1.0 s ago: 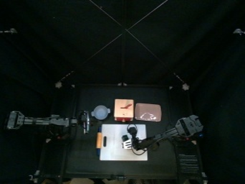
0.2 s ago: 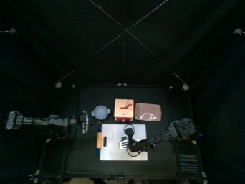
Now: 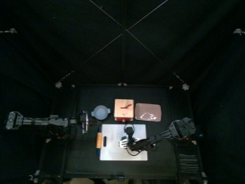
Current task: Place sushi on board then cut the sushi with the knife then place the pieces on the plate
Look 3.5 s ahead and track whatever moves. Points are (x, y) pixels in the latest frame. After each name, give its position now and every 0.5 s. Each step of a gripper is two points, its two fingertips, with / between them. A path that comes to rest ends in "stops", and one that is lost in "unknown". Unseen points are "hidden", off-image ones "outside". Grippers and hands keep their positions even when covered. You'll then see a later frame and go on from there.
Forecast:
robot's right gripper: (123, 142)/(131, 140) (127, 135)/(135, 131) (133, 123)/(138, 116) (135, 112)/(139, 104) (134, 107)/(135, 99) (128, 106)/(130, 98) (130, 108)/(131, 101) (130, 109)/(131, 102)

